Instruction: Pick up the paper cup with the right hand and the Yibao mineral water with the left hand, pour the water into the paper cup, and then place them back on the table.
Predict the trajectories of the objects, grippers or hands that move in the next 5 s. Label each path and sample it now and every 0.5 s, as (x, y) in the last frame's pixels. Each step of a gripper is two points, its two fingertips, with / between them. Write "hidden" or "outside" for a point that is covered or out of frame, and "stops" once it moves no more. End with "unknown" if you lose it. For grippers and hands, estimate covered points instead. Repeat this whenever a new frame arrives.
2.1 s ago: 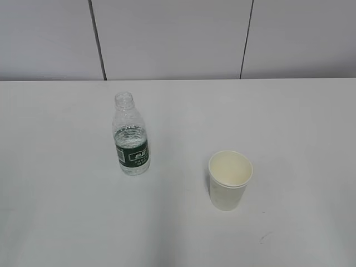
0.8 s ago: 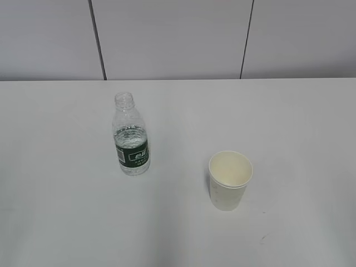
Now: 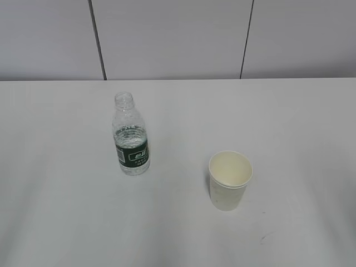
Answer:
robot's left gripper: outside outside outside outside/(16, 134) (42, 185)/(67, 196) (45, 191)/(68, 202) (45, 191)/(68, 201) (45, 191)/(68, 201) (45, 191)/(68, 201) (49, 182)/(72, 192) (86, 159)/(105, 171)
robot's right gripper: outside outside (338, 128)/outside (303, 161)/(332, 145) (270, 215)/(292, 195) (238, 224)/(254, 200) (225, 207)/(243, 179) (216, 200)/(233, 172) (211, 199)/(227, 173) stops

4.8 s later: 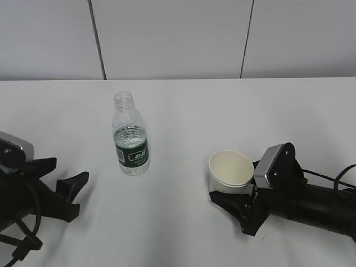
clear water bottle with green label: (131, 137) (131, 137) (131, 137) (130, 137) (130, 136) (125, 105) (122, 105) (121, 105) (123, 103) (126, 106) (126, 107)
white paper cup: (230, 179) (230, 179) (230, 179) (222, 172) (214, 166) (200, 158) (171, 153) (164, 155) (160, 159) (162, 161) (162, 163)
robot's left gripper: (62, 164)/(84, 174) (110, 150)/(127, 162) (133, 139)/(148, 151) (137, 141)/(150, 152) (137, 139)/(148, 149) (131, 102)/(142, 116) (127, 94)/(137, 110) (122, 89)/(129, 107) (124, 83)/(129, 100) stops
robot's right gripper: (212, 197)/(225, 175) (212, 197)/(225, 175) (212, 197)/(225, 175) (209, 197)/(221, 174) (196, 186)/(205, 163) (184, 179)/(189, 155) (158, 176)/(161, 152) (156, 176)/(157, 154) (154, 181)/(155, 159) (156, 182)/(158, 160) (158, 188)/(158, 166)

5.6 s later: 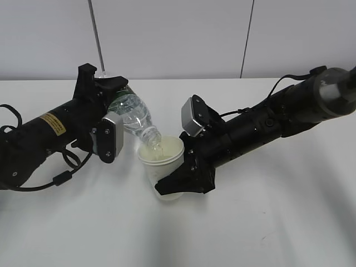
clear water bottle with green label: (126, 108) (126, 106) (126, 106) (125, 100) (110, 117) (100, 106) (102, 109) (107, 121) (110, 132) stops
white paper cup: (163, 167) (163, 167) (163, 167) (162, 167) (161, 161) (167, 150) (199, 131) (206, 124) (209, 127) (209, 130) (208, 134)
robot's left gripper: (126, 82)/(126, 98) (126, 80)/(126, 96) (126, 80)/(126, 96) (124, 79)/(129, 96) (107, 109)/(120, 122) (105, 112)/(119, 119) (108, 114)/(122, 120) (114, 129)/(127, 136) (116, 138)/(129, 146) (117, 141)/(130, 149) (118, 141)/(130, 149)
robot's right gripper: (158, 189)/(158, 166) (159, 189)/(159, 166) (159, 189)/(159, 167) (158, 188)/(158, 165) (156, 184)/(156, 160) (160, 167)/(162, 148) (187, 148)/(193, 133) (192, 134)/(202, 119) (194, 137)/(204, 123) (194, 140)/(204, 127) (193, 146)/(203, 132)

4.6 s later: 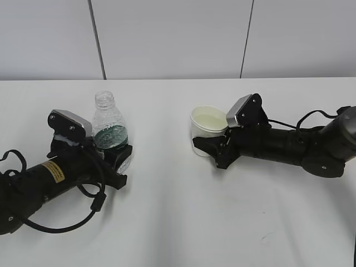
white paper cup: (209, 131) (207, 135) (206, 137) stops
robot's left gripper: (117, 142)/(130, 149) (118, 141)/(132, 150) (110, 150)/(129, 162) (87, 158)/(109, 170) (45, 149)/(71, 156) outside/(17, 133) outside/(25, 142) (11, 123)/(36, 126) (3, 131)/(28, 135) outside/(2, 134) outside
robot's right gripper: (194, 143)/(204, 129) (192, 148)/(202, 133) (190, 158)/(203, 138) (211, 159)/(225, 141) (248, 138)/(266, 125) (283, 119)/(306, 114) (303, 123)/(328, 121) (345, 123)/outside (344, 125)/outside (353, 113)/outside outside

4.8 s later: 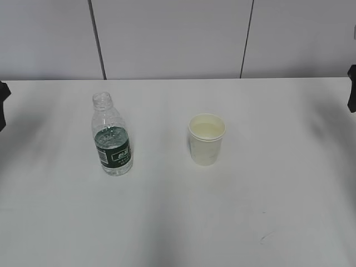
robot's right gripper: (354, 107)/outside outside outside outside outside outside stops

